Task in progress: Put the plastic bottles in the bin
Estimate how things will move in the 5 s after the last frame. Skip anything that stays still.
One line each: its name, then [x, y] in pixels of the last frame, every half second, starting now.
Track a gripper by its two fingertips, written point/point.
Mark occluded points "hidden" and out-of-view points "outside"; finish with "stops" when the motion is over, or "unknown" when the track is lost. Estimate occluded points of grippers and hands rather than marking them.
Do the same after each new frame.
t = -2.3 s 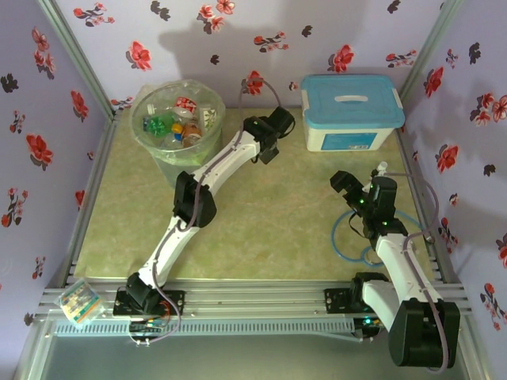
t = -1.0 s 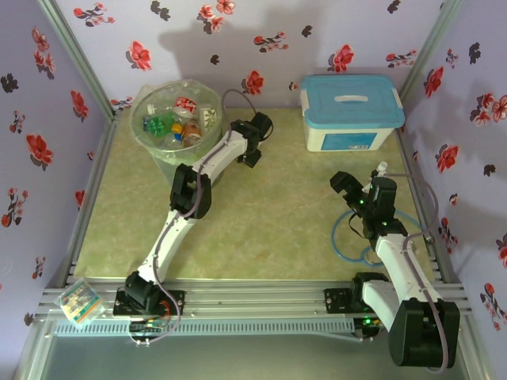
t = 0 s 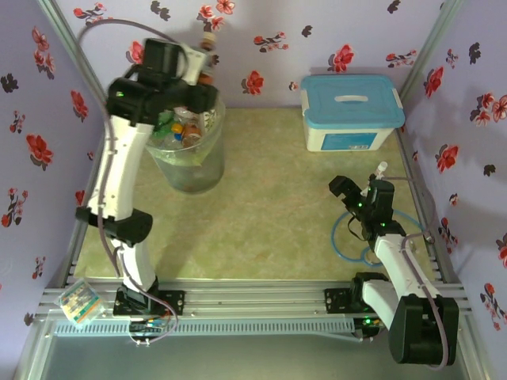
brown drink bottle with cream cap: [205, 63] [150, 85] [149, 99] [151, 103] stops
robot's left gripper: [195, 88]/[213, 95] [139, 105]/[158, 108] [136, 111]/[155, 115] [128, 101]/[158, 108] [135, 99]/[153, 101] [145, 109]/[158, 110] [138, 98]/[158, 99] [163, 86]/[181, 86] [175, 93]/[186, 93] [170, 93]/[189, 94] [84, 94]/[108, 78]

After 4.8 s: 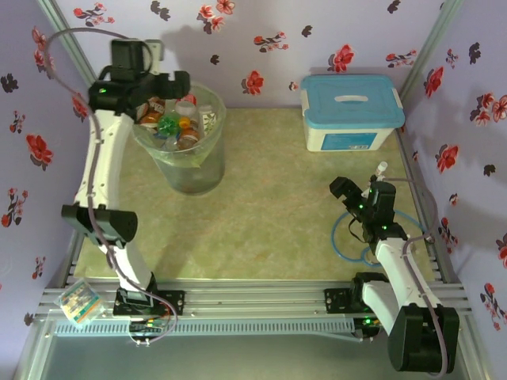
brown drink bottle with cream cap: [154, 105] [154, 105] [160, 105] [182, 107] [213, 110] [219, 111] stops
translucent bin with liner: [181, 136] [181, 136] [187, 136] [210, 135] [241, 135] [247, 135] stops
green plastic bottle: [169, 125] [169, 125] [174, 124] [199, 124] [235, 126] [242, 126] stops
clear bottle with red label: [186, 104] [186, 104] [191, 104] [212, 103] [242, 102] [248, 102] stops
bottle with orange cap and label: [188, 134] [188, 134] [193, 133] [220, 132] [257, 131] [265, 131] stops
robot's left gripper: [149, 80]/[182, 80] [95, 128]/[100, 108] [141, 149]/[143, 131] [172, 157]/[178, 140] [194, 161]/[205, 146] [127, 166]/[153, 154] [121, 188]/[148, 179] [124, 183]/[151, 175] [141, 177]/[168, 174] stops
robot's right gripper: [336, 182]/[352, 199] [336, 182]/[354, 197] [337, 183]/[354, 198] [338, 184]/[356, 199] [339, 185]/[358, 201] [349, 185]/[371, 201] [359, 179]/[385, 193] [357, 173]/[383, 183] [346, 177]/[372, 184] stops

